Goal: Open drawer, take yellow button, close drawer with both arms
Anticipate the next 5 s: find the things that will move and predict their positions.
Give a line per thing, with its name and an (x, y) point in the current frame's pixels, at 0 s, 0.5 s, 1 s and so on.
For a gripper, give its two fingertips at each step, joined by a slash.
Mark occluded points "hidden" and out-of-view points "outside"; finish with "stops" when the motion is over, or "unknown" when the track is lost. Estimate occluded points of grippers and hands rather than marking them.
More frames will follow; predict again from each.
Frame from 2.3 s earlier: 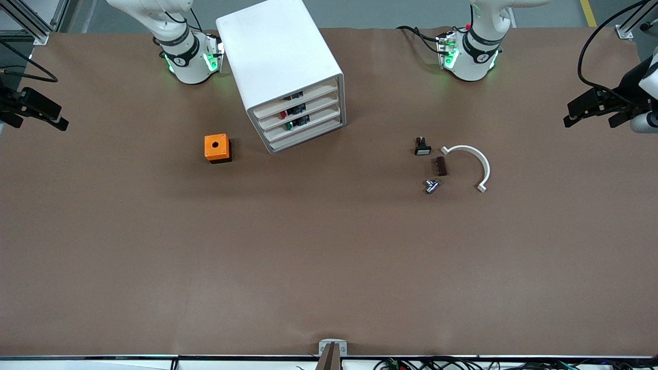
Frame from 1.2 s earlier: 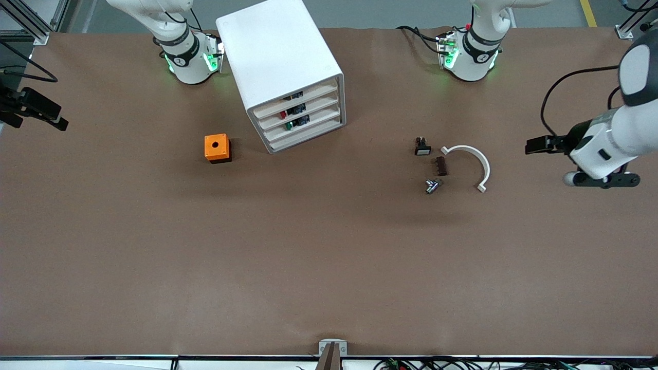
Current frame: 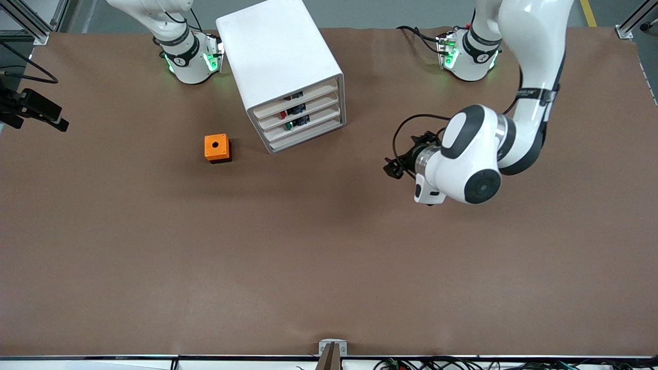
white top drawer: (285, 70) (285, 70) (285, 70) (285, 70) (285, 70) (285, 70) (289, 78) (299, 103) (303, 111) stops
yellow push button with dark body: (290, 96) (290, 96) (290, 96) (290, 96) (290, 96) (290, 96) (294, 99) (306, 122) (309, 130) stops
robot's left gripper: (387, 160)/(410, 140) (350, 158)/(360, 131) (332, 132)/(336, 110) (320, 114)/(323, 95) (312, 95)/(313, 85) (312, 89)/(312, 86) (314, 93)/(315, 91) (330, 124)/(331, 119) (333, 130)/(334, 124) (338, 151)/(346, 128) (342, 158)/(361, 132)
robot's right gripper: (23, 125)/(65, 128) (24, 125)/(65, 128) (24, 125)/(65, 128) (24, 126)/(65, 128) (24, 126)/(66, 128) (24, 126)/(66, 128) (24, 126)/(66, 129) (24, 126)/(66, 129) (43, 124)/(81, 134) (98, 133)/(131, 150) (154, 150)/(185, 169)

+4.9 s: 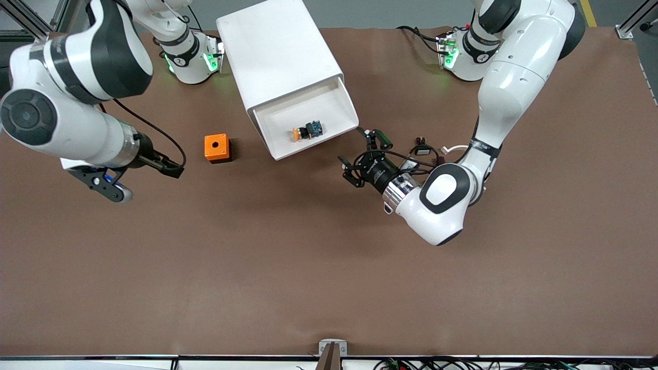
white top drawer: (303, 111) (303, 111) (303, 111) (303, 111) (303, 111) (303, 111) (303, 111) (303, 111) (303, 111) (303, 111) (297, 99)
yellow push button with dark body: (308, 131) (308, 131) (308, 131) (308, 131) (308, 131) (307, 130) (305, 129) (277, 142) (233, 162) (173, 189) (132, 218)
robot's left gripper: (340, 155)/(357, 129) (354, 170)/(378, 148) (376, 190)/(402, 171) (377, 207)/(406, 191) (369, 204)/(399, 190) (370, 204)/(400, 190) (370, 203)/(400, 190) (368, 202)/(397, 187) (343, 181)/(373, 169) (318, 157)/(347, 150) (302, 139)/(332, 133)
robot's right gripper: (149, 149)/(179, 168) (200, 139)/(228, 161) (248, 113)/(272, 138) (278, 114)/(297, 139) (294, 110)/(312, 134) (299, 111)/(315, 133) (303, 121)/(309, 130) (295, 125)/(302, 134) (243, 149)/(252, 159) (172, 178)/(184, 184) (127, 209)/(140, 212)

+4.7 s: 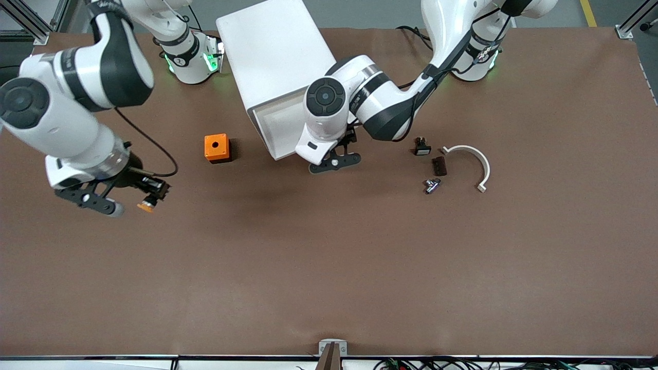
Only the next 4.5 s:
white top drawer: (303, 111) (294, 92) (287, 75) (285, 70) stops
yellow push button with dark body: (150, 199) (122, 227) (110, 247) (116, 249) (118, 249) stops
robot's left gripper: (312, 151)/(342, 144) (299, 134)/(328, 128) (290, 119)/(319, 115) (287, 112)/(315, 108) (287, 115)/(316, 111) (313, 151)/(342, 141) (365, 180)/(393, 162) (417, 183)/(446, 166) (481, 160)/(517, 152) (529, 138)/(567, 136)
robot's right gripper: (149, 189)/(162, 194) (119, 218)/(132, 220) (105, 240)/(118, 239) (110, 243)/(122, 242) (112, 243)/(124, 242) (110, 243)/(127, 242) (105, 242)/(133, 240) (97, 235)/(127, 232) (81, 214)/(114, 214) (66, 186)/(103, 184)

